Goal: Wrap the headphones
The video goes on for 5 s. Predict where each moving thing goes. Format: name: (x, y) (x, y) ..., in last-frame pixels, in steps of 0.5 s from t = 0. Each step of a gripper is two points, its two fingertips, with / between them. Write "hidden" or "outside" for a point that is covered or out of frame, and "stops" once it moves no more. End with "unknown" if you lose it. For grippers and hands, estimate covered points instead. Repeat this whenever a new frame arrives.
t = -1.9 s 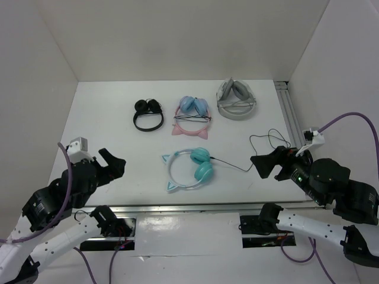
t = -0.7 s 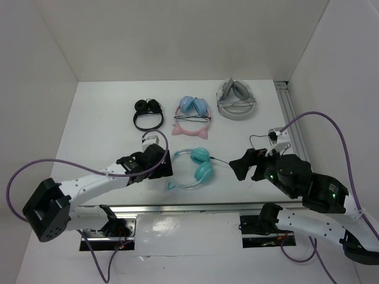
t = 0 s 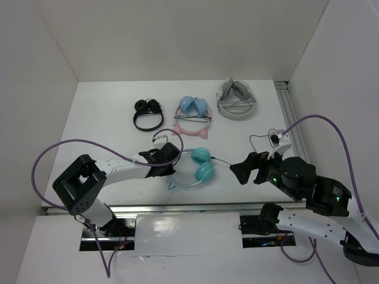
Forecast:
teal cat-ear headphones: (190, 169) (179, 171) (123, 144) (110, 141) (112, 146) (124, 155) (127, 155) (112, 147) (104, 139) (125, 143) (159, 162)
robot's left gripper: (167, 171)/(171, 170) (155, 174)/(156, 174) (92, 144)/(94, 144) (76, 147)/(78, 146) (80, 148)/(82, 148) (93, 154)/(95, 154) (98, 150)/(100, 150) (81, 145)/(82, 145) (73, 142)/(75, 142) (90, 144)/(92, 144) (138, 148)/(139, 149)
robot's right gripper: (230, 165)/(249, 161) (228, 165)/(246, 159) (194, 164)/(210, 154) (170, 168)/(183, 150) (176, 145)/(176, 145) (175, 149)/(175, 149) (174, 156)/(177, 150) (183, 161)/(187, 156) (190, 156)/(190, 156) (208, 131)/(208, 131) (202, 135)/(202, 135)

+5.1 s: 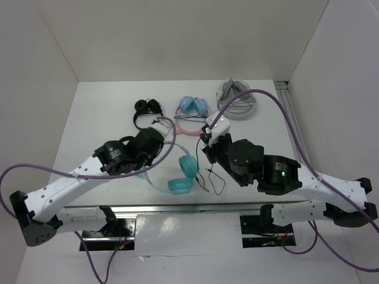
teal cat-ear headphones: (169, 169) (186, 205) (183, 214) (176, 201) (169, 184) (165, 166) (161, 147) (155, 135) (146, 128) (139, 123) (139, 124)
robot's left gripper: (148, 152)/(150, 153) (177, 178)/(178, 180) (175, 184)/(176, 186) (166, 173)/(166, 175) (145, 159)/(146, 161) (141, 147)/(142, 148) (132, 138)/(134, 138) (125, 131)/(127, 131) (114, 129)/(117, 128) (106, 126)/(108, 126) (106, 126)/(108, 126)
robot's right gripper: (200, 134)/(200, 134) (200, 132)/(200, 132) (211, 125)/(211, 125) (211, 123)/(211, 123) (193, 139)/(193, 139) (171, 167)/(171, 167) (161, 182)/(161, 182) (147, 222)/(147, 220) (142, 244)/(141, 241) (141, 265)/(140, 261) outside

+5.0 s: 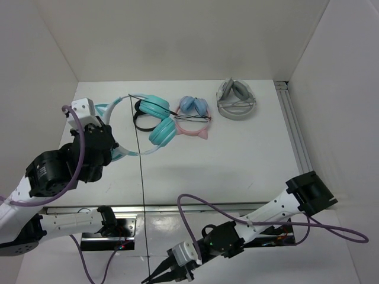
teal cat-ear headphones: (139, 124) (137, 135) (147, 161) (153, 168) (141, 133) (149, 133) (156, 151) (163, 177) (167, 191) (169, 195) (184, 176)
robot's left gripper: (106, 126)/(108, 126) (103, 136)/(105, 136) (119, 153)/(121, 154) (124, 156)/(126, 156) (108, 132)/(110, 131) (118, 132)/(120, 132) (130, 142)/(132, 143) (142, 160)/(143, 161) (152, 169)/(154, 170) (157, 167)/(158, 168) (164, 154)/(166, 156)
robot's right gripper: outside (135, 282)/(135, 282) (165, 226)/(165, 226) (170, 225)/(170, 225) (162, 246)/(162, 246) (158, 267)/(158, 267) (178, 237)/(178, 237) (193, 203)/(193, 203) (208, 155)/(208, 155) (219, 148)/(219, 148) (243, 122)/(243, 122)

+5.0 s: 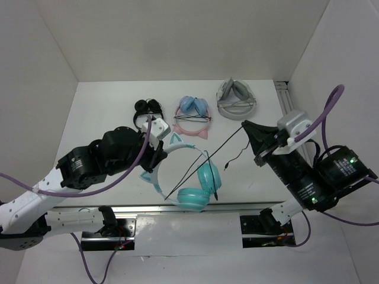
teal cat-ear headphones: (185, 175) (188, 150) (171, 159) (167, 154) (164, 151) (172, 150) (177, 149) (179, 160) (174, 153) (167, 157) (168, 161)
robot's left gripper: (165, 153)/(166, 155) (166, 132)/(168, 134) (146, 144)/(148, 145) (141, 142)/(143, 143) (140, 141)/(142, 141) (149, 140)/(150, 140) (153, 141)/(155, 142) (155, 148)/(157, 149) (147, 141)/(149, 142) stops
robot's right gripper: (244, 120)/(244, 120) (209, 108)/(209, 108) (217, 143)/(217, 143) (145, 117)/(145, 117) (167, 82)/(167, 82) (185, 70)/(185, 70) (181, 67)/(181, 67) (192, 78)/(192, 78) (201, 85)/(201, 85) (195, 99)/(195, 99) (171, 133)/(171, 133)

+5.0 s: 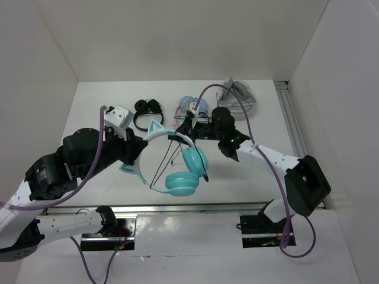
teal cat-ear headphones: (169, 162) (172, 157) (166, 148) (162, 143) (158, 137) (156, 135) (154, 135) (148, 128) (143, 126) (146, 141) (153, 136)
robot's left gripper: (145, 141)/(147, 142) (149, 136)/(151, 137) (138, 129)/(140, 130) (136, 130)/(138, 131) (133, 125)/(135, 125) (124, 119)/(126, 120) (123, 120)/(125, 120) (116, 122)/(118, 122) (107, 118)/(109, 118) (115, 133)/(118, 132) (120, 132)/(122, 131)
robot's right gripper: (169, 136)/(169, 136) (157, 148)/(157, 148) (156, 145)/(156, 145) (151, 147)/(151, 146) (153, 156)/(153, 154) (159, 165)/(160, 163) (163, 165)/(163, 165) (163, 166)/(163, 166) (157, 210)/(157, 210) (160, 215)/(160, 215) (143, 195)/(143, 195)

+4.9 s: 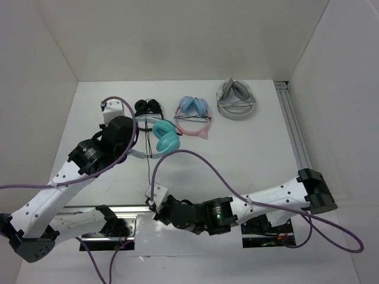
teal cat-ear headphones: (153, 137) (155, 131) (159, 137) (164, 148) (163, 166) (159, 179) (156, 184) (153, 183) (154, 180) (160, 176) (175, 163)
robot's left gripper: (120, 131)/(122, 131) (122, 125)/(124, 124) (130, 122)/(132, 122) (140, 126)/(142, 127) (151, 143)/(153, 144) (153, 149)/(154, 151) (153, 155)/(154, 157) (152, 151)/(153, 154) (153, 148)/(153, 150) (156, 146)/(157, 148) (174, 137)/(174, 138)
robot's right gripper: (148, 203)/(148, 203) (150, 173)/(150, 173) (163, 170)/(163, 170) (173, 160)/(173, 160) (176, 165)/(176, 165) (180, 169)/(180, 169) (187, 168)/(188, 166) (194, 160)/(195, 157) (198, 152)/(200, 149) (204, 133)/(214, 125) (213, 134)/(224, 128)

